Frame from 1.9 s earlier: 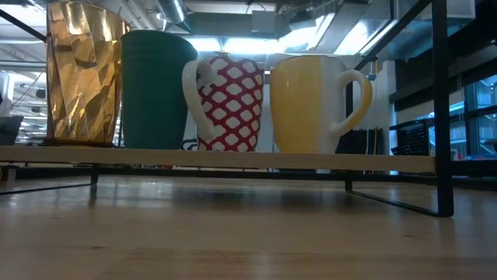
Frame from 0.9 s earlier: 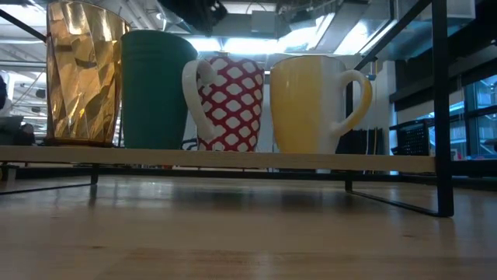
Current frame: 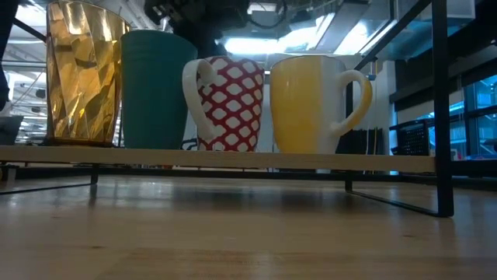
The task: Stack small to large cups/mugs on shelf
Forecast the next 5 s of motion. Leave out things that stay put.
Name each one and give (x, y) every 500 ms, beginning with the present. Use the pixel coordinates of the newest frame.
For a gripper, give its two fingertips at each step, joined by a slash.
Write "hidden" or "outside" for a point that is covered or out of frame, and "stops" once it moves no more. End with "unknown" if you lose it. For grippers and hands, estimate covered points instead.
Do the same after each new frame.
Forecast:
left gripper: (211, 76)/(228, 68) (217, 76)/(232, 70) (221, 39)/(236, 30) outside outside outside (174, 89)/(182, 82) (168, 94)/(175, 86) (163, 73)/(171, 66) (152, 40)/(160, 34) (166, 62)/(174, 56)

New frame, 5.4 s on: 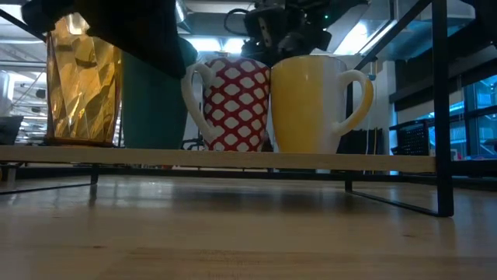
left gripper: (178, 79)/(185, 73) (177, 81)/(184, 75) (177, 83)/(184, 77) (176, 85)/(183, 79) (182, 77)/(190, 66) (185, 73)/(193, 60) (178, 84)/(185, 76) (180, 91)/(188, 83) (192, 90)/(199, 83) (195, 88)/(202, 81) (195, 87)/(202, 80)
right gripper: (241, 82)/(272, 93) (242, 85)/(271, 99) (242, 88)/(269, 104) (242, 92)/(268, 110) (246, 92)/(271, 111) (248, 92)/(273, 112) (249, 93)/(273, 113) (249, 93)/(273, 113) (249, 92)/(273, 112) (248, 90)/(273, 111) (247, 88)/(273, 110)

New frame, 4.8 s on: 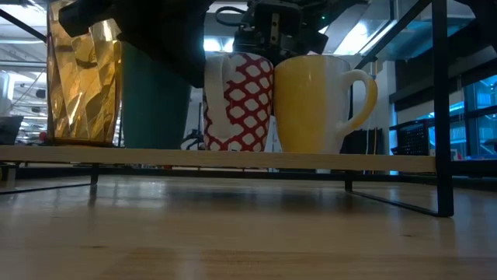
yellow and white mug: (318, 103) (318, 103) (318, 103) (318, 103) (319, 103) (319, 103) (320, 103) (324, 102) (328, 101) stops
left gripper: (197, 88)/(204, 81) (192, 86)/(200, 79) (180, 65)/(191, 58) outside outside outside (282, 76)/(297, 71) (282, 76)/(298, 69) (282, 75)/(301, 66) outside outside
right gripper: (248, 89)/(273, 110) (246, 87)/(272, 110) (243, 86)/(271, 111) (259, 85)/(283, 103) (277, 85)/(298, 97) (289, 87)/(309, 97) (302, 89)/(321, 97) (311, 88)/(330, 94) (315, 85)/(335, 90) (305, 89)/(327, 92) (295, 93)/(320, 93)

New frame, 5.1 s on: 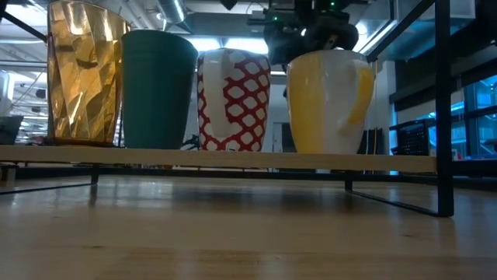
left gripper: outside (388, 30)/(399, 23) (381, 70)/(389, 64) (369, 80)/(377, 75) (361, 79)/(370, 73) (355, 78)/(363, 72) outside outside (186, 15)/(198, 9) (186, 19)/(197, 13) (185, 21)/(196, 15)
right gripper: (293, 93)/(318, 93) (290, 92)/(318, 93) (290, 92)/(318, 93) (289, 92)/(316, 93) (295, 91)/(321, 93) (301, 90)/(325, 91) (306, 88)/(330, 89) (309, 87)/(332, 88) (312, 86)/(335, 87) (314, 84)/(337, 85) (308, 82)/(332, 84)

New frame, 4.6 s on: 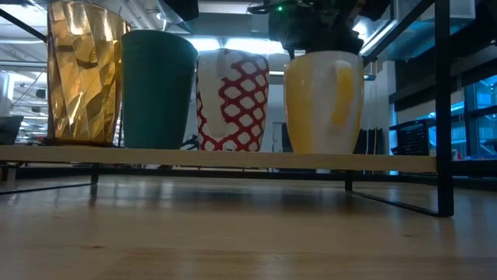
left gripper: (186, 21)/(196, 15) (185, 21)/(196, 15) (157, 45)/(169, 37) (142, 72)/(154, 66) (150, 72)/(161, 66) (155, 68)/(166, 62) (153, 66)/(165, 60) (153, 65)/(165, 59) (153, 65)/(165, 59) outside outside
right gripper: (314, 83)/(337, 85) (307, 82)/(331, 83) (304, 61)/(328, 60) (297, 39)/(317, 48) (303, 20)/(325, 31) (308, 23)/(331, 31) (309, 45)/(336, 50) (304, 49)/(334, 53) (302, 50)/(332, 54) (284, 9)/(299, 13) outside

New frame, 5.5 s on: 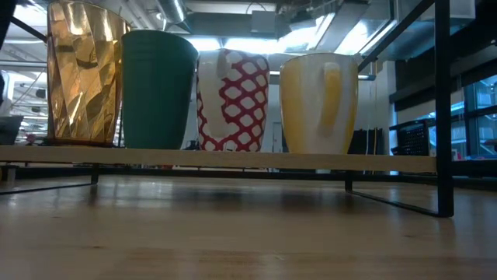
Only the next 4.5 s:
left gripper: outside outside outside outside outside (139, 25)/(143, 18) (115, 71)/(121, 61) (102, 101)/(110, 88) (95, 111)/(103, 94) (93, 113)/(101, 95)
right gripper: outside outside outside outside outside outside outside (433, 44)/(452, 68) (400, 64)/(429, 101) (391, 70)/(421, 103)

